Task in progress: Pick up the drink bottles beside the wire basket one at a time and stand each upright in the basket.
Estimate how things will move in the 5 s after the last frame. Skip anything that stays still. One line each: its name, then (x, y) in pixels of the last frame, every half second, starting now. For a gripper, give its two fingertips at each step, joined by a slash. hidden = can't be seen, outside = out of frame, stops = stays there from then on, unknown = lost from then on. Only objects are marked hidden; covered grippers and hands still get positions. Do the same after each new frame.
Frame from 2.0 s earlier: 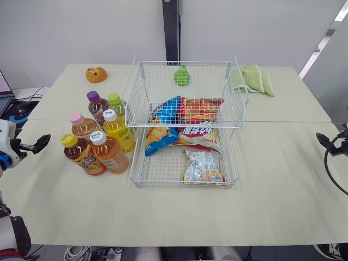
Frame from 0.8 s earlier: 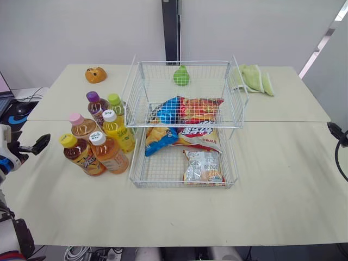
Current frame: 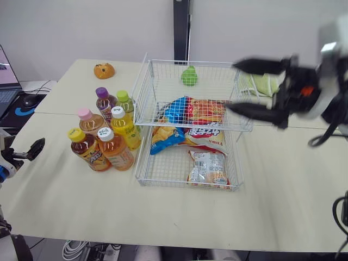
iced tea bottle with yellow cap: (90, 151) (85, 152) (88, 151) (91, 149) (89, 150) (88, 151) (65, 138) (58, 79) (145, 29) (216, 52) (226, 64)
left gripper: (16, 136)/(45, 138) (11, 144)/(41, 146) (8, 154)/(41, 158) (29, 150)/(61, 154) (59, 131)/(87, 136) (73, 126)/(93, 129) (53, 106)/(66, 110) (20, 73)/(33, 80) outside (226, 14)/(237, 21) (242, 9)/(256, 23)
right gripper: (231, 65)/(224, 105) (218, 91)/(210, 129) (208, 95)/(203, 134) (202, 99)/(200, 139) (211, 97)/(206, 137) (213, 96)/(208, 135) (210, 94)/(205, 132) (210, 91)/(203, 127) (229, 92)/(213, 125) (252, 97)/(227, 126) (256, 100)/(229, 128)

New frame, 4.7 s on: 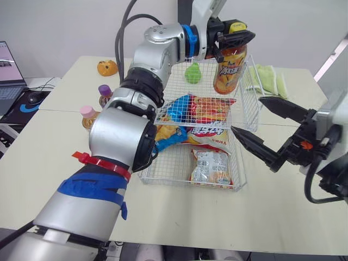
iced tea bottle with yellow cap: (231, 62) (223, 66) (218, 64) (222, 66) stops
peach drink bottle with pink cap: (99, 128) (98, 128) (94, 129) (98, 128) (100, 128) (102, 127) (101, 127) (77, 106) (93, 85) (147, 71) (191, 61)
left gripper: (245, 23)/(256, 34) (239, 0)/(257, 16) (121, 30)/(143, 45) (41, 119)/(71, 122) (61, 113)/(87, 116) (81, 106)/(102, 111) (90, 104)/(104, 107) (67, 74)/(77, 78) (88, 46)/(97, 53) (150, 34)/(158, 43) (200, 24)/(210, 36)
right gripper: (258, 98)/(231, 127) (254, 101)/(227, 128) (217, 108)/(205, 143) (193, 106)/(190, 142) (196, 103)/(191, 139) (199, 99)/(191, 135) (201, 98)/(191, 134) (200, 95)/(191, 131) (209, 92)/(197, 126) (225, 89)/(206, 121) (239, 88)/(215, 119)

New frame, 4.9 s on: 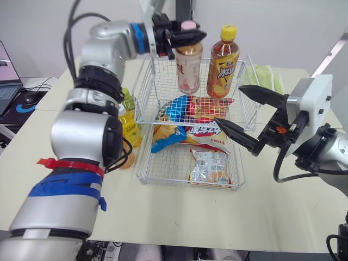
iced tea bottle with yellow cap: (223, 65) (228, 69) (227, 69) (229, 70) (233, 72) (234, 73) (233, 72) (233, 72) (237, 71) (238, 70) (231, 68)
peach drink bottle with pink cap: (189, 61) (200, 62) (201, 62) (203, 63) (208, 65) (209, 66) (208, 65) (208, 65) (211, 64) (212, 63) (205, 61)
tea bottle with purple cap: hidden hidden (107, 109) (110, 108) (115, 108) (117, 108) (116, 108) (115, 108) (102, 65) (128, 25) (167, 55)
left gripper: (199, 24)/(207, 34) (204, 24)/(221, 41) (160, 12)/(180, 28) (77, 73)/(102, 80) (30, 132)/(60, 133) (53, 109)/(82, 111) (93, 85)/(116, 90) (105, 83)/(120, 86) (90, 34)/(102, 35) outside (175, 21)/(186, 32)
right gripper: (238, 88)/(214, 118) (242, 92)/(217, 121) (235, 92)/(212, 123) (209, 92)/(195, 125) (187, 92)/(181, 127) (192, 91)/(183, 125) (206, 87)/(191, 121) (212, 86)/(196, 119) (215, 83)/(199, 114) (216, 78)/(199, 110) (221, 76)/(200, 107)

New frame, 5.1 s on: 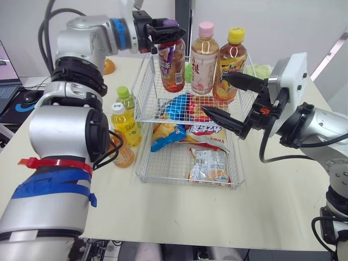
tea bottle with purple cap: (172, 59) (176, 60) (174, 60) (175, 61) (175, 63) (178, 65) (177, 64) (177, 63) (178, 62) (180, 61) (181, 59)
orange drink bottle with white cap: (118, 147) (118, 147) (116, 148) (117, 147) (118, 147) (121, 146) (119, 147) (108, 134) (89, 107) (112, 55) (185, 57)
left gripper: (175, 21)/(186, 32) (178, 19)/(190, 31) (121, 16)/(140, 29) (45, 90)/(71, 98) (56, 129)/(85, 135) (74, 131)/(103, 137) (101, 125)/(118, 130) (104, 101)/(115, 107) (86, 63)/(95, 71) (109, 0)/(119, 3) (198, 14)/(204, 18)
right gripper: (222, 76)/(201, 107) (222, 75)/(200, 106) (212, 80)/(195, 112) (194, 90)/(188, 123) (183, 96)/(184, 131) (181, 97)/(180, 132) (187, 94)/(183, 130) (190, 92)/(184, 126) (190, 88)/(184, 122) (203, 81)/(191, 112) (232, 81)/(212, 107)

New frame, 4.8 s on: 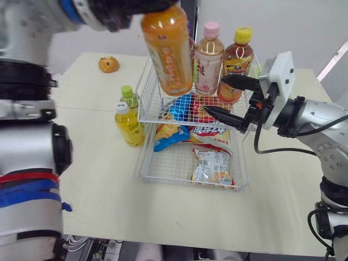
orange drink bottle with white cap: (168, 46) (220, 80) (230, 81) (236, 82) stops
left gripper: (175, 0)/(184, 0) (243, 41)/(244, 55) (258, 28)/(261, 53) (241, 32)/(247, 60) (172, 62)/(184, 81) (103, 91)/(122, 102) (87, 107)/(109, 116) (83, 119)/(108, 127) (94, 118)/(119, 126) (121, 102)/(140, 110) (120, 94)/(131, 99)
right gripper: (220, 79)/(202, 106) (255, 85)/(230, 110) (269, 91)/(240, 115) (267, 95)/(240, 121) (243, 98)/(224, 128) (219, 100)/(208, 134) (215, 101)/(207, 137) (216, 103)/(210, 139) (219, 103)/(213, 139) (224, 101)/(215, 138) (225, 102)/(215, 138)

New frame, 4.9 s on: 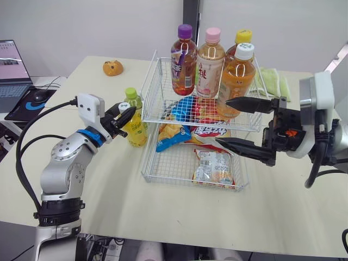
yellow drink bottle with white cap: (133, 126) (110, 96) (122, 52) (169, 52) (193, 70) (197, 73) (202, 77) (206, 79) stops
left gripper: (125, 103)/(136, 107) (100, 60)/(111, 68) outside (199, 25)/(206, 39) (174, 27)/(185, 40) (133, 30)/(151, 43) (91, 33)/(116, 46) (67, 94)/(93, 102) (85, 121)/(110, 126) (115, 94)/(135, 100) (125, 89)/(139, 93)
right gripper: (225, 102)/(215, 139) (223, 101)/(214, 137) (223, 98)/(212, 133) (234, 95)/(217, 127) (238, 95)/(220, 128) (232, 98)/(217, 133) (226, 101)/(215, 137) (216, 103)/(209, 140) (214, 102)/(208, 139) (224, 101)/(214, 136) (231, 100)/(218, 136)

